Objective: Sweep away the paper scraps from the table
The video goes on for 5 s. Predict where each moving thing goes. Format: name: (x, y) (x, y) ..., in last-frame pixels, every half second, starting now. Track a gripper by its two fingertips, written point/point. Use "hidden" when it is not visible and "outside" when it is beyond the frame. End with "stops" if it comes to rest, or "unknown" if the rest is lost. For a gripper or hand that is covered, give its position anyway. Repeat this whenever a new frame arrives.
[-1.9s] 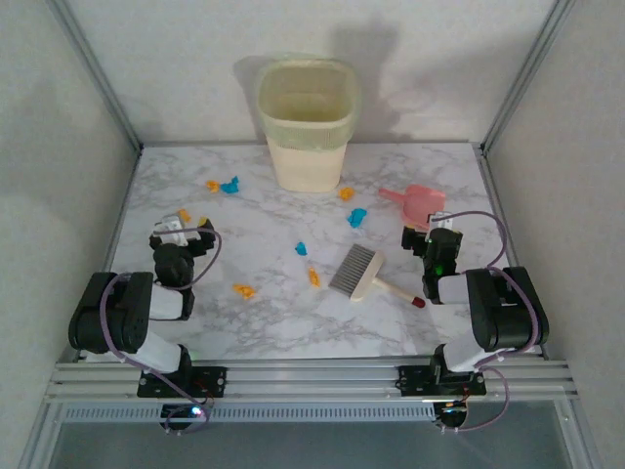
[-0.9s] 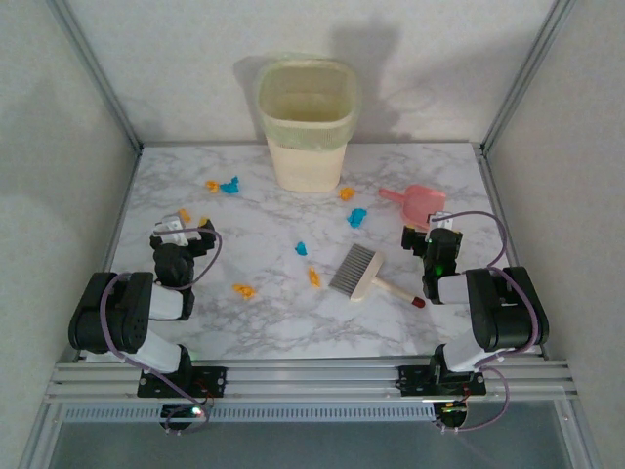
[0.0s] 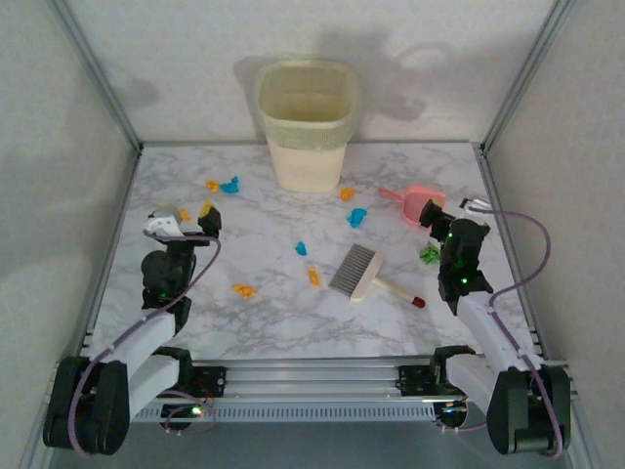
beige hand brush with grey bristles: (365, 276) (365, 276) (365, 276) (365, 276) (365, 276) (365, 276) (366, 276) (366, 276) (375, 275) (376, 272) (371, 258)
robot's left gripper: (170, 203)/(206, 201) (183, 205)/(202, 189) (267, 226)/(289, 210) (280, 249)/(307, 237) (282, 250)/(309, 239) (282, 250)/(309, 239) (283, 251)/(310, 240) (285, 252)/(313, 241) (287, 252)/(315, 241) (290, 252)/(317, 242) (311, 250)/(332, 245)
robot's right gripper: (437, 202)/(470, 217) (424, 209)/(452, 226) (395, 264)/(421, 278) (392, 286)/(404, 290) (385, 285)/(404, 287) (383, 283)/(401, 285) (378, 286)/(394, 288) (373, 294)/(389, 295) (375, 300)/(386, 299) (378, 297)/(384, 297) (374, 283)/(380, 284)

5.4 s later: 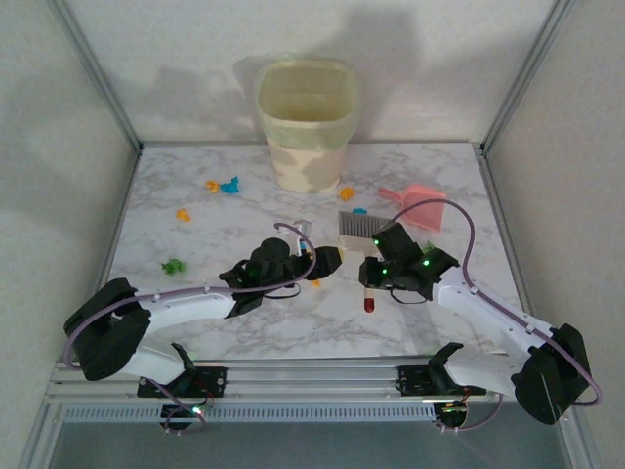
beige hand brush with grey bristles: (366, 245) (346, 247) (334, 249) (316, 247) (288, 237) (276, 231) (276, 232) (277, 235) (278, 235) (280, 233) (289, 230)
robot's left gripper: (325, 254)/(341, 252) (324, 253)/(339, 251) (321, 249)/(327, 247) (302, 250)/(308, 247) (277, 232)/(279, 225) (261, 234)/(262, 227) (262, 236)/(262, 228) (261, 238)/(261, 231) (263, 238)/(263, 231) (264, 236)/(265, 228) (261, 243)/(264, 210)
robot's right gripper: (364, 275)/(370, 276) (342, 280)/(348, 280) (333, 280)/(339, 280) (322, 276)/(349, 278) (314, 265)/(337, 258) (299, 258)/(321, 252) (293, 248)/(309, 245) (296, 249)/(315, 246) (296, 250)/(315, 247) (301, 251)/(309, 250) (306, 255)/(314, 253)

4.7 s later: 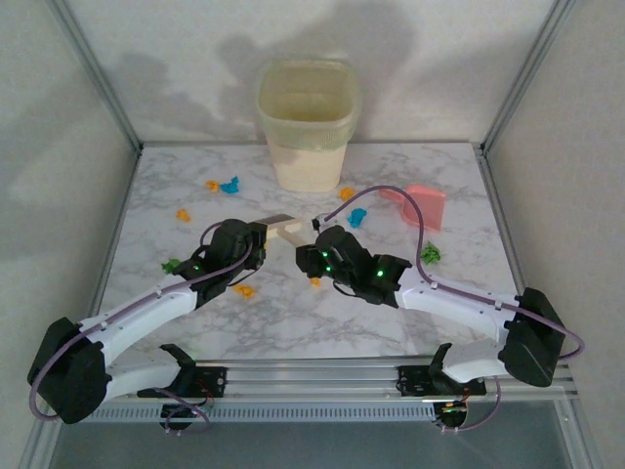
beige hand brush with grey bristles: (281, 233) (294, 229) (362, 224) (444, 214) (466, 231) (468, 240) (466, 238) stops
robot's left gripper: (264, 236)/(264, 228) (256, 231)/(264, 200) (213, 219)/(233, 205) (259, 222)/(283, 219) (339, 207)/(370, 213) (384, 194)/(414, 204) (372, 191)/(397, 193) (378, 196)/(400, 192) (382, 193)/(399, 186) (385, 193)/(396, 187) (389, 191)/(392, 189)
robot's right gripper: (300, 251)/(308, 250) (315, 251)/(323, 249) (383, 255)/(392, 254) (446, 249)/(456, 252) (459, 263)/(467, 268) (457, 269)/(465, 274) (456, 265)/(464, 271) stops

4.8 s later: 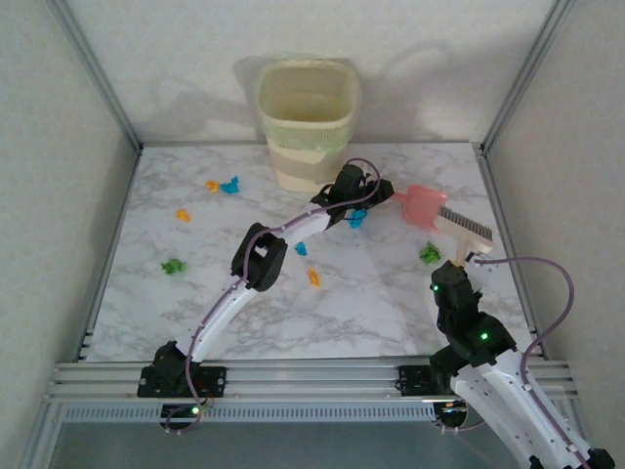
beige hand brush with grey bristles: (463, 235) (462, 235) (464, 234) (464, 232) (451, 231) (443, 232) (438, 234) stops
pink dustpan: (420, 205) (422, 202) (425, 194) (412, 199) (374, 236) (364, 266) (373, 292) stops
robot's left gripper: (387, 193)/(394, 189) (390, 189)/(393, 187) (401, 174)/(404, 172) (380, 175)/(384, 173) (327, 206)/(330, 204) (320, 271)/(323, 269) (336, 279)/(338, 277) (333, 282)/(355, 270) (323, 263)/(356, 270) (314, 268)/(336, 295) (334, 270)/(349, 297)
robot's right gripper: (453, 264)/(461, 269) (453, 264)/(461, 269) (454, 264)/(461, 269) (461, 264)/(469, 269) (448, 263)/(456, 267) (439, 263)/(447, 266) stops

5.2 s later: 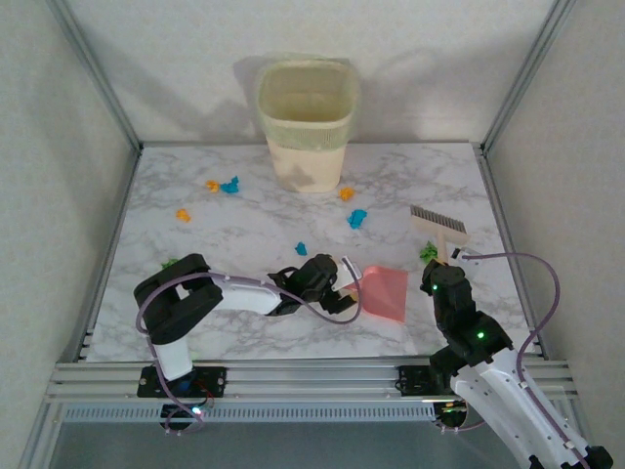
pink dustpan: (378, 292) (381, 291) (382, 290) (383, 289) (384, 288) (386, 286) (385, 281) (384, 277) stops
robot's left gripper: (337, 266)/(352, 294) (344, 267)/(357, 294) (345, 271)/(357, 293) (345, 273)/(357, 294) (345, 269)/(357, 291) (349, 278)/(356, 290) (347, 284)/(352, 291) (346, 289)/(359, 303) (355, 281)/(365, 291) (353, 288)/(363, 299) (354, 291)/(363, 302)

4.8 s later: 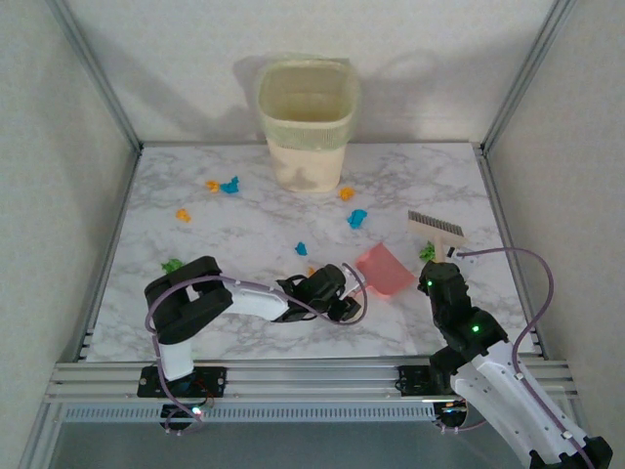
beige hand brush with grey bristles: (436, 237) (436, 237) (436, 237) (440, 238) (448, 240) (446, 246) (445, 246) (445, 239) (445, 232) (449, 199) (458, 182)
pink dustpan: (381, 273) (383, 273) (384, 273) (389, 268) (392, 267) (395, 278) (395, 277) (389, 273) (382, 268) (376, 248) (367, 232)
green paper scrap: (430, 253) (430, 253) (430, 253) (430, 253) (430, 253) (427, 254) (416, 256) (399, 257) (382, 258) (370, 241) (355, 232)
robot's left gripper: (348, 293)/(357, 304) (356, 287)/(365, 298) (356, 290)/(362, 296) (358, 284)/(365, 290) (367, 276)/(374, 282) (366, 289)/(372, 294) (369, 292)/(375, 298) (366, 288)/(372, 294) (357, 285)/(364, 290) (347, 268)/(354, 274) (339, 255)/(346, 259)
robot's right gripper: (434, 263)/(442, 267) (434, 263)/(442, 267) (434, 263)/(442, 267) (435, 263)/(443, 267) (453, 258)/(460, 264) (451, 253)/(458, 260) (428, 254)/(434, 261) (419, 274)/(424, 281) (441, 260)/(445, 268) (444, 222)/(450, 228) (444, 204)/(449, 211)

